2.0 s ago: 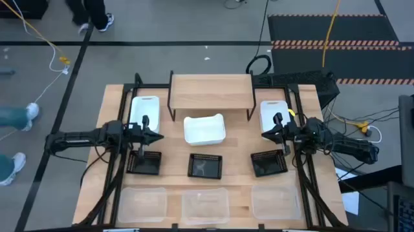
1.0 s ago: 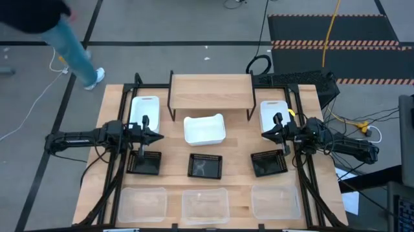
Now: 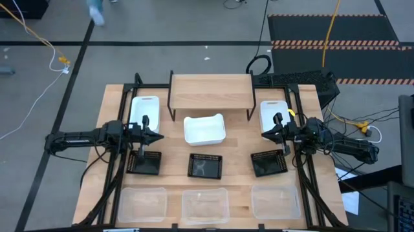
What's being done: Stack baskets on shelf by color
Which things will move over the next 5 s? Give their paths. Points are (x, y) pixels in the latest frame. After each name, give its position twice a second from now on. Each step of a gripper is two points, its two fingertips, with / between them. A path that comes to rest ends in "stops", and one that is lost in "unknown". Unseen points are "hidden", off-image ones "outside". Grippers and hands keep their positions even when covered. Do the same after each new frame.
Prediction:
robot's left gripper: (164, 137)/(164, 138) (164, 137)/(164, 138) (164, 137)/(164, 138) (164, 137)/(164, 138) (164, 137)/(164, 138) (164, 137)/(164, 138) (164, 137)/(164, 138) (164, 137)/(164, 137) (162, 130)/(162, 131) (157, 115)/(157, 116) (159, 112)/(160, 112)
robot's right gripper: (261, 136)/(261, 136) (261, 136)/(261, 136) (261, 136)/(261, 136) (261, 136)/(261, 136) (261, 136)/(261, 136) (260, 136)/(260, 136) (260, 136)/(260, 136) (262, 135)/(262, 135) (268, 113)/(268, 112) (257, 106)/(257, 106) (260, 127)/(260, 127)

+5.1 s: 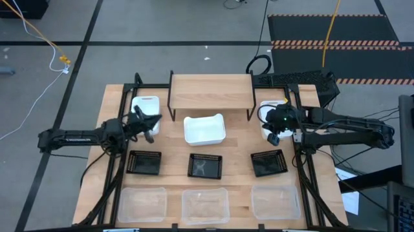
white plastic basket: (276, 120) (276, 120) (277, 119) (271, 94) (265, 70) (258, 60) (248, 71) (238, 82) stops
robot's left gripper: (163, 117)/(163, 117) (170, 127)/(171, 128) (171, 122)/(173, 127) (174, 109)/(176, 114) (171, 96)/(174, 102) (167, 88)/(171, 94) (167, 88)/(170, 93) (167, 88)/(170, 93) (167, 89)/(171, 93) (169, 92)/(172, 97) (169, 92)/(172, 97)
robot's right gripper: (262, 126)/(262, 126) (264, 133)/(265, 130) (270, 136)/(272, 130) (275, 132)/(275, 132) (269, 89)/(269, 89) (238, 84)/(238, 84) (236, 96)/(236, 95) (236, 101)/(237, 95) (233, 129)/(230, 122) (219, 144)/(217, 137) (222, 140)/(222, 134)

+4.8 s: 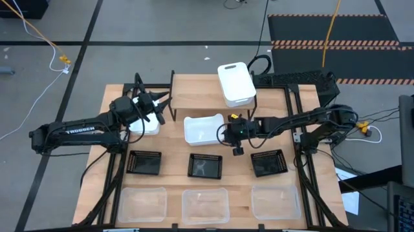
white plastic basket: (204, 130) (210, 126) (226, 124) (227, 123) (228, 124) (234, 126) (227, 127) (227, 86) (235, 70) (237, 77) (236, 85)
robot's right gripper: (221, 140)/(220, 134) (229, 137)/(229, 135) (234, 136)/(234, 133) (239, 135)/(238, 128) (240, 138)/(239, 134) (248, 145)/(248, 145) (244, 155)/(243, 155) (235, 97)/(235, 97) (237, 89)/(237, 89) (240, 96)/(240, 96) (239, 95)/(239, 91)

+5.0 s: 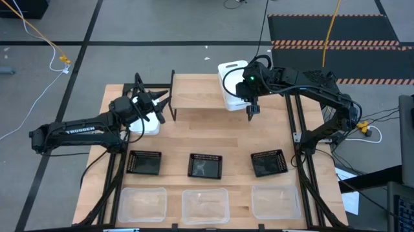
white plastic basket: (237, 87) (237, 88) (237, 90) (242, 99) (243, 107) (243, 110) (236, 133) (228, 141) stops
white plastic basket: (236, 85) (237, 87) (237, 88) (242, 99) (243, 106) (243, 109) (236, 133) (228, 141) stops
robot's left gripper: (168, 91)/(172, 96) (168, 91)/(172, 96) (168, 91)/(172, 96) (168, 91)/(172, 96) (168, 90)/(171, 95) (167, 90)/(171, 95) (167, 89)/(171, 94) (167, 90)/(170, 95) (167, 90)/(170, 94) (168, 93)/(171, 97) (173, 104)/(175, 109)
robot's right gripper: (239, 95)/(239, 91) (237, 103)/(237, 101) (237, 90)/(238, 83) (243, 101)/(243, 95) (242, 84)/(244, 79) (245, 67)/(247, 62) (244, 64)/(247, 58) (245, 86)/(246, 80) (251, 135)/(248, 130) (252, 150)/(248, 148) (251, 151)/(246, 151)

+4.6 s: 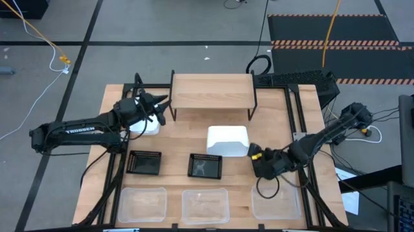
white plastic basket: (228, 141) (229, 141) (231, 140) (230, 130) (220, 131) (232, 86) (241, 84) stops
white plastic basket: (228, 141) (229, 140) (231, 140) (230, 129) (220, 130) (232, 85) (241, 83) stops
robot's left gripper: (169, 96)/(172, 100) (172, 104)/(175, 109) (172, 103)/(175, 108) (171, 102)/(174, 107) (171, 102)/(174, 107) (171, 102)/(174, 106) (171, 103)/(174, 108) (171, 103)/(174, 108) (169, 110)/(172, 115) (155, 117)/(158, 121) (150, 120)/(157, 128)
robot's right gripper: (253, 154)/(249, 152) (250, 150)/(245, 150) (252, 137)/(247, 138) (246, 133)/(246, 133) (236, 142)/(236, 142) (238, 104)/(238, 104) (241, 99)/(241, 99) (243, 99)/(243, 96) (247, 94)/(247, 88) (243, 115)/(244, 110) (246, 120)/(246, 116)

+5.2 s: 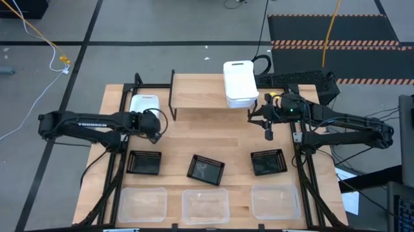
white plastic basket: (144, 114) (154, 113) (164, 112) (178, 127) (196, 153) (213, 179) (218, 177) (225, 172) (233, 152) (240, 91) (243, 71)
robot's left gripper: (148, 124)/(154, 129) (149, 125)/(149, 125) (157, 120)/(157, 120) (162, 170)/(162, 171) (183, 194)/(183, 194) (188, 192)/(188, 192) (194, 183)/(194, 183) (208, 169)/(203, 174) (213, 164)/(202, 179) (178, 91)/(187, 110) (179, 97)/(189, 113)
robot's right gripper: (248, 120)/(248, 115) (248, 120)/(248, 115) (250, 132)/(249, 128) (253, 150)/(249, 144) (243, 159)/(236, 148) (241, 166)/(233, 157) (243, 176)/(235, 170) (251, 180)/(250, 180) (258, 163)/(258, 163) (245, 116)/(245, 116) (241, 82)/(241, 82)

